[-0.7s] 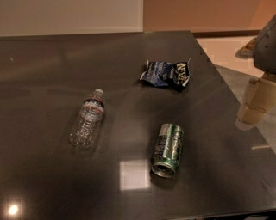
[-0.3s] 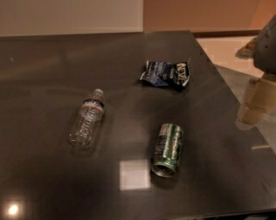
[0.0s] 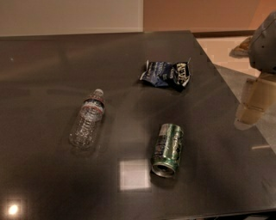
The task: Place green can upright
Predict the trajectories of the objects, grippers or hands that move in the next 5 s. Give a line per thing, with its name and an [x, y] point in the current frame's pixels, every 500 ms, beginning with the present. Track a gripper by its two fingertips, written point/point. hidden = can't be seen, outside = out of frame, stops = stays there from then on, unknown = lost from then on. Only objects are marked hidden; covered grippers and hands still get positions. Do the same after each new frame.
green soda can: [167, 150] [167, 150] [167, 150] [167, 150] [167, 150] [167, 150] [167, 150] [167, 150] [166, 150] [165, 145] [165, 131]
robot gripper: [230, 54]/[240, 128] [199, 57]/[221, 125] [172, 65]/[209, 130] [151, 79]/[204, 138] [137, 99]/[203, 150] [128, 118]/[202, 160] [126, 128]/[203, 165] [129, 139]/[199, 168] [138, 144]/[187, 166] [147, 140]/[178, 160] [151, 120]/[174, 145]

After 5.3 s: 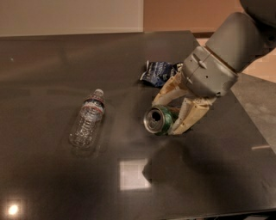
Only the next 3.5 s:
green soda can: [163, 121] [160, 117] [159, 116] [158, 116] [157, 119] [157, 123] [156, 125] [155, 127]
robot gripper: [154, 105]/[170, 133] [153, 97]/[162, 127] [155, 95]/[158, 125] [157, 96]/[156, 124] [159, 100]/[155, 126] [159, 103]/[156, 130] [157, 106]/[155, 132] [155, 109]/[154, 135]

